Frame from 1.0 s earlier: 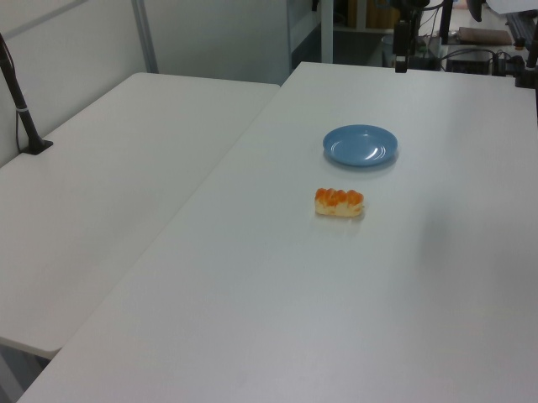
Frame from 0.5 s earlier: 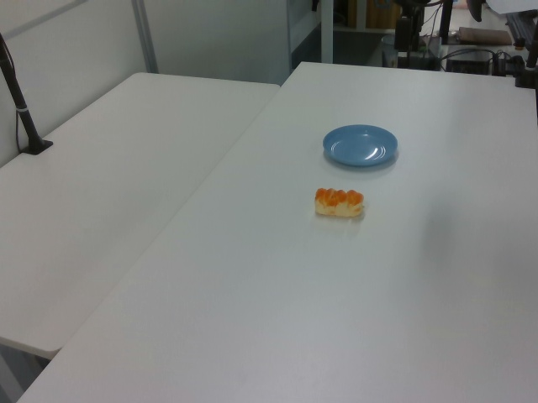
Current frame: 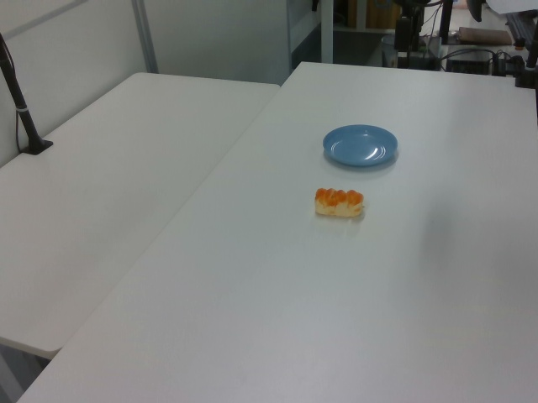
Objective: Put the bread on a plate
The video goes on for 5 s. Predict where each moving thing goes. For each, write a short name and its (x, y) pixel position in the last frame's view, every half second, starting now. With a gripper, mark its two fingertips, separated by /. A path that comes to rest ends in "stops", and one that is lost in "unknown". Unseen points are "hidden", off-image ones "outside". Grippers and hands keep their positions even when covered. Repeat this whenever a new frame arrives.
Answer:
orange-topped bread roll: (339, 202) (339, 202) (339, 202) (339, 202) (339, 202) (339, 188) (345, 150) (359, 129) (356, 137) (354, 143) (354, 143)
gripper: (413, 51)/(403, 67) (398, 62)/(388, 78) (363, 110)/(355, 128) (343, 167)/(336, 189) (342, 186)/(336, 209) (343, 196)/(339, 209) (350, 143)/(347, 152) (369, 126)/(365, 135) (362, 131)/(357, 144) (361, 112)/(353, 131) (371, 86)/(359, 104)

